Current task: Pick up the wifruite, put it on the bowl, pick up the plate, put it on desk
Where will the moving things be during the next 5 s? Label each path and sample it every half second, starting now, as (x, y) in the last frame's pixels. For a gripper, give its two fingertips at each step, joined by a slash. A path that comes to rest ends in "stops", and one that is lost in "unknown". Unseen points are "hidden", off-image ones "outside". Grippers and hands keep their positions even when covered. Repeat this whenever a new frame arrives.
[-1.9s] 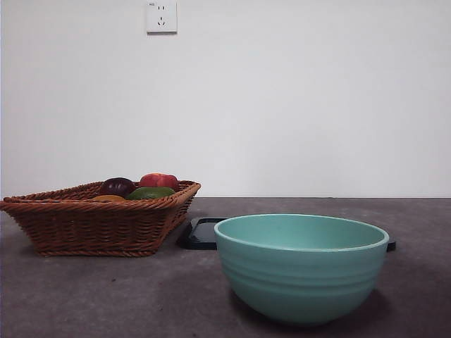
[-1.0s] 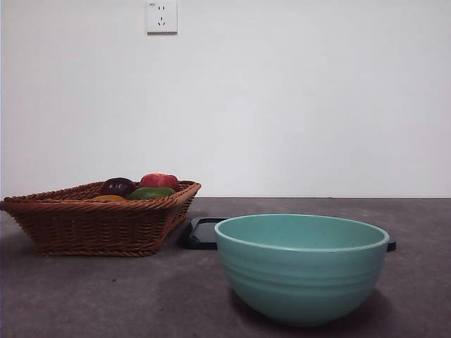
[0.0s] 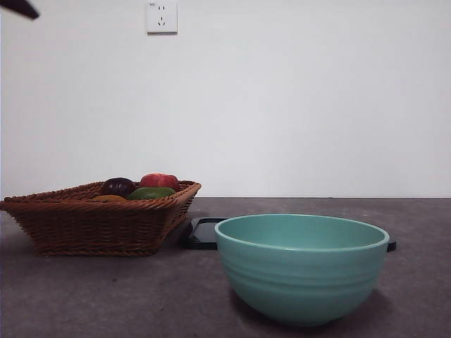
orange fruit: (108, 212) (108, 212) (108, 212) (108, 212) (106, 211) (97, 204) (95, 156) (149, 67) (254, 105) (299, 206) (298, 260)
left gripper: (0, 56)/(37, 17) (12, 62)/(70, 21) (40, 93)/(109, 64) (76, 193)/(141, 189) (78, 212)/(140, 209) (76, 205)/(127, 203) (75, 154)/(124, 154) (120, 67)/(184, 62) (218, 107)/(294, 98) (262, 206)/(340, 201) (257, 256)/(342, 254)

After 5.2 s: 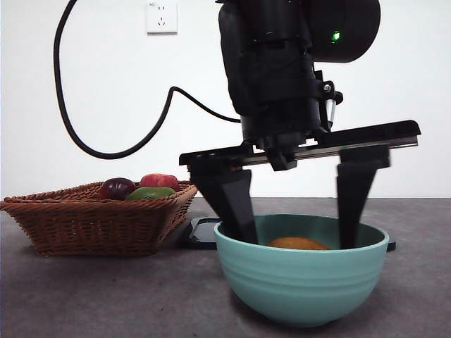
left gripper: (254, 263)/(345, 259) (277, 149)/(397, 125) outside outside outside outside outside outside outside outside outside
right gripper: outside outside outside outside outside outside outside outside (403, 77)/(450, 107) (361, 166)/(428, 186) (338, 218)/(403, 229)

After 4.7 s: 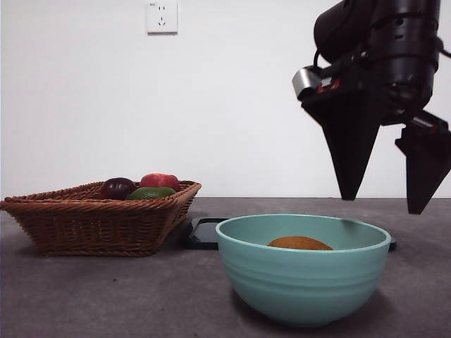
orange fruit: (299, 268) (299, 268) (299, 268) (318, 266) hidden hidden hidden hidden hidden hidden hidden
teal bowl: (303, 270) (303, 270) (303, 270) (325, 267) (284, 213) (277, 213) (272, 214) stops
right gripper: (348, 200)/(414, 214) (333, 230)/(397, 238) (351, 257)/(387, 257) (361, 253)/(371, 250) (321, 199)/(328, 199) (311, 201)/(317, 201) (294, 175)/(317, 178) (314, 70)/(371, 83) outside outside outside

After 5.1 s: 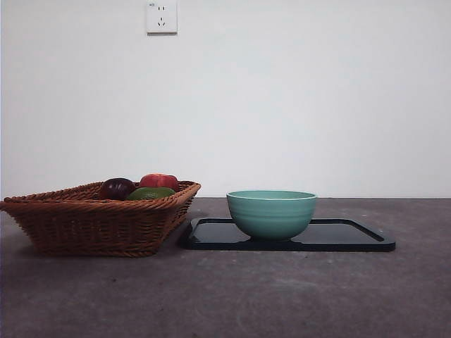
orange fruit: hidden hidden hidden hidden hidden hidden hidden hidden hidden (271, 211) (270, 170)
left gripper: outside (112, 4)/(203, 1) (217, 85)/(315, 32) (249, 147)/(322, 126) (247, 172)/(312, 161) (245, 193)/(304, 189) (247, 204)/(300, 202) (249, 208)/(296, 206) (249, 211)/(295, 209) (250, 217)/(291, 215) (253, 173)/(294, 174)

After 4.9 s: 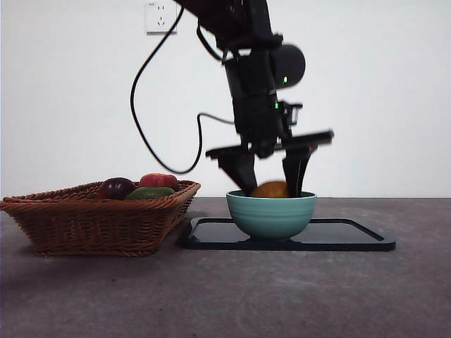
orange fruit: (271, 199) (267, 102) (168, 110) (96, 136) (110, 206) (110, 211) stops
left gripper: (254, 201)/(294, 201) (249, 107)/(294, 109) (150, 115)/(200, 119) (77, 141)/(129, 146) (88, 215)/(136, 212) (83, 196)/(143, 190) outside outside outside outside outside
right gripper: outside outside outside outside outside outside outside outside outside (381, 77)/(450, 90) (332, 141)/(399, 149)

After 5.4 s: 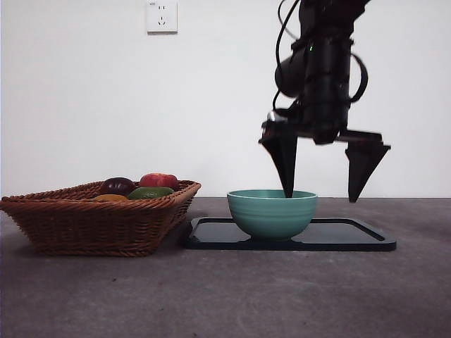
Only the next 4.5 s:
teal bowl: (271, 215) (271, 214) (273, 192) (243, 128) (264, 220) (280, 262) (283, 266) stops
right gripper: (289, 199)/(352, 202) (289, 200)/(323, 204) (307, 182)/(313, 183) (287, 114)/(292, 115) (309, 200)/(317, 198) (323, 245)/(333, 241) (351, 129)/(408, 143) outside outside outside

